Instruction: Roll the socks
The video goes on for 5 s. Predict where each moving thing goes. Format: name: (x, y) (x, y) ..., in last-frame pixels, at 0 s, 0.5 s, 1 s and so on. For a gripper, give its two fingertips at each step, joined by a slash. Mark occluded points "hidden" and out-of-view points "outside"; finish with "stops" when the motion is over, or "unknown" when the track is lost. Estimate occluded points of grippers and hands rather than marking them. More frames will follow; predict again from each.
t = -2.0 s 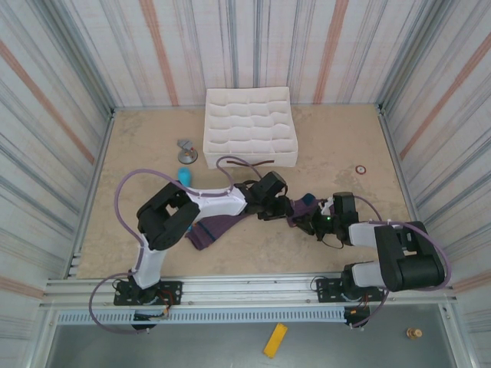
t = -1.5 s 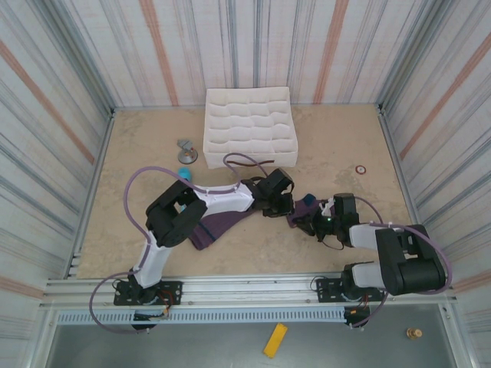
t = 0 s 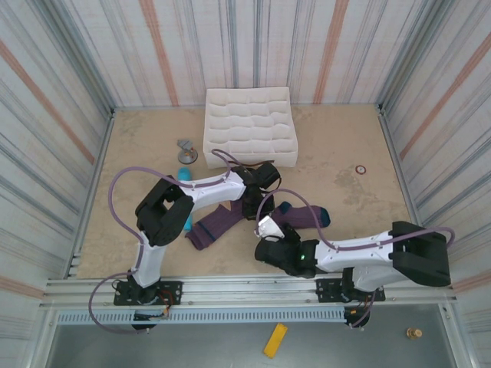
purple sock with teal toe: (298, 216) (298, 217) (298, 217) (299, 217) (306, 217) (309, 217) (301, 213) (299, 210) (299, 209) (298, 209) (295, 210)
robot's left gripper: (265, 220)/(268, 219) (265, 221)/(267, 221) (265, 221)/(268, 220) (252, 214)/(270, 209) (249, 206)/(267, 200) (254, 210)/(271, 205) (260, 212)/(276, 208) (264, 217)/(279, 214) (270, 214)/(280, 211) (277, 211)/(278, 210) (273, 210)/(274, 210)
robot's right gripper: (265, 237)/(280, 224) (265, 235)/(278, 224) (271, 229)/(271, 229) (275, 231)/(276, 230) (284, 230)/(286, 230) (290, 229)/(292, 229) (285, 221)/(286, 222) (283, 220)/(284, 221) (282, 220)/(283, 221) (282, 219)/(284, 221) (279, 224)/(294, 230)

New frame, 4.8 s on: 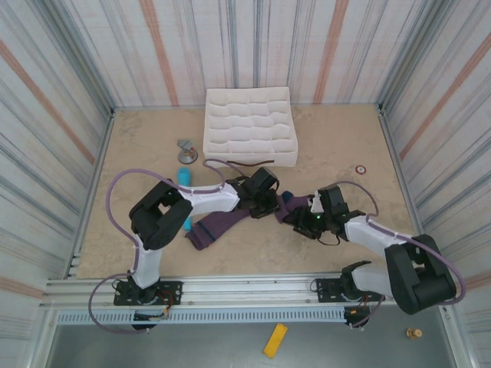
purple sock with teal toe: (298, 209) (290, 211) (283, 213) (279, 214) (279, 215) (275, 218) (269, 222) (263, 226) (267, 227) (275, 224) (281, 223)
robot's left gripper: (275, 209)/(277, 209) (269, 214)/(270, 214) (253, 216)/(255, 216) (255, 219)/(256, 218) (255, 219)/(257, 219) (246, 218)/(261, 211) (243, 211)/(261, 201) (237, 212)/(253, 204) (229, 215)/(247, 207) (230, 218)/(246, 210) (240, 223)/(254, 216)
robot's right gripper: (283, 220)/(293, 228) (271, 227)/(289, 223) (262, 238)/(277, 224) (251, 235)/(264, 220) (256, 230)/(265, 220) (259, 225)/(261, 224) (250, 227)/(252, 226) (246, 230)/(248, 229) (248, 230)/(249, 229) (261, 227)/(263, 226) (263, 230)/(264, 229)

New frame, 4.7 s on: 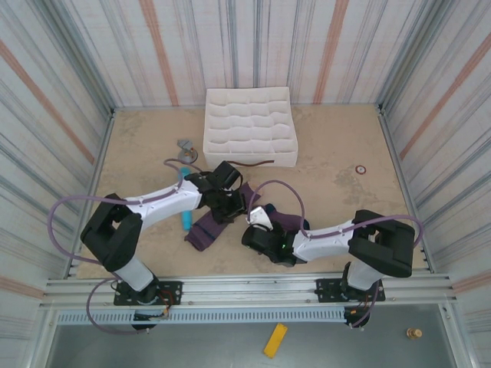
purple sock with teal toe: (279, 222) (282, 225) (282, 227) (279, 228) (279, 228) (282, 225) (284, 225) (284, 223) (280, 214) stops
robot's left gripper: (234, 221)/(250, 213) (242, 221)/(256, 213) (249, 227)/(263, 220) (253, 225)/(266, 218) (259, 222)/(259, 222) (261, 219)/(262, 218) (263, 219)/(265, 219) (263, 219)/(265, 219) (261, 218)/(262, 218) (259, 218)/(260, 217) (256, 218)/(257, 216)
robot's right gripper: (261, 228)/(263, 227) (263, 231)/(265, 230) (264, 232)/(266, 231) (262, 233)/(263, 232) (261, 232)/(263, 232) (277, 228)/(292, 227) (302, 232)/(315, 237) (305, 230)/(312, 233) (298, 206)/(304, 207) (277, 200)/(296, 199) (268, 234)/(283, 224)

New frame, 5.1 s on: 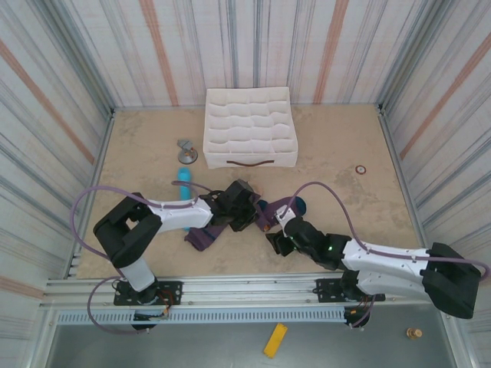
purple sock with teal toe: (279, 212) (280, 210) (280, 210) (279, 210) (284, 209) (289, 208) (293, 207) (295, 207) stops
robot's left gripper: (256, 218)/(257, 217) (256, 218)/(258, 217) (257, 219)/(258, 217) (254, 221)/(261, 213) (252, 219)/(264, 206) (253, 217)/(265, 206) (263, 209)/(273, 203) (269, 210)/(278, 206) (272, 209)/(281, 205) (275, 206)/(286, 201) (278, 205)/(288, 201)
robot's right gripper: (267, 235)/(281, 225) (260, 231)/(271, 223) (260, 224)/(266, 219) (262, 220)/(264, 219) (269, 213)/(271, 213) (279, 211)/(281, 212) (284, 211)/(285, 212) (287, 212)/(289, 214) stops

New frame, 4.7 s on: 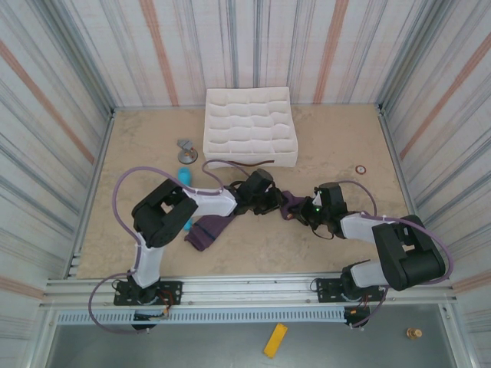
purple sock with teal toe: (298, 206) (298, 206) (301, 207) (296, 208) (287, 209) (280, 212) (279, 212) (280, 212) stops
robot's left gripper: (277, 205)/(287, 201) (280, 204)/(289, 200) (284, 203)/(285, 202) (283, 204)/(285, 203) (275, 209)/(277, 208) (258, 214)/(260, 212) (258, 215)/(260, 214) (258, 216)/(260, 215) (259, 217)/(261, 215) (259, 216)/(261, 215) (254, 220)/(266, 210)
robot's right gripper: (290, 211)/(292, 213) (290, 211)/(292, 213) (291, 211)/(295, 215) (299, 220)/(308, 227) (297, 206)/(304, 213) (279, 206)/(293, 208) (271, 227)/(287, 218) (265, 232)/(279, 221) (260, 229)/(272, 219) (265, 224)/(268, 222) (268, 223)/(270, 222)

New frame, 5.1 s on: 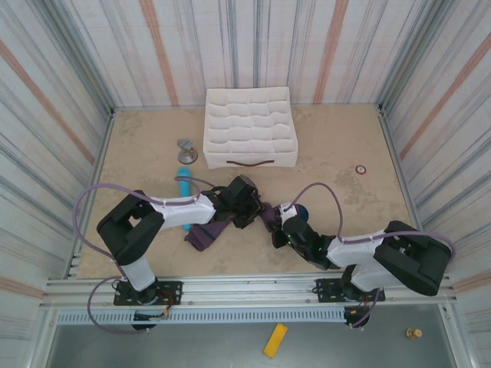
purple sock with teal toe: (283, 215) (288, 213) (289, 212) (290, 213) (292, 214) (294, 214) (296, 217) (296, 220) (296, 222) (294, 221) (293, 219)
robot's left gripper: (254, 219)/(266, 208) (254, 217)/(266, 207) (257, 216)/(270, 207) (262, 214)/(273, 207) (269, 212)/(280, 206) (278, 210)/(285, 206) (281, 210)/(285, 208) (282, 210)/(285, 208) (284, 212)/(288, 211) (284, 212)/(288, 210) (278, 213)/(281, 212)
robot's right gripper: (270, 223)/(272, 222) (280, 219)/(282, 219) (279, 217)/(281, 218) (282, 218)/(284, 218) (285, 219)/(286, 220) (285, 219)/(287, 220) (286, 220)/(292, 223) (295, 219)/(310, 227) (311, 227)/(323, 235) (305, 227)/(310, 230) (301, 212)/(302, 212)

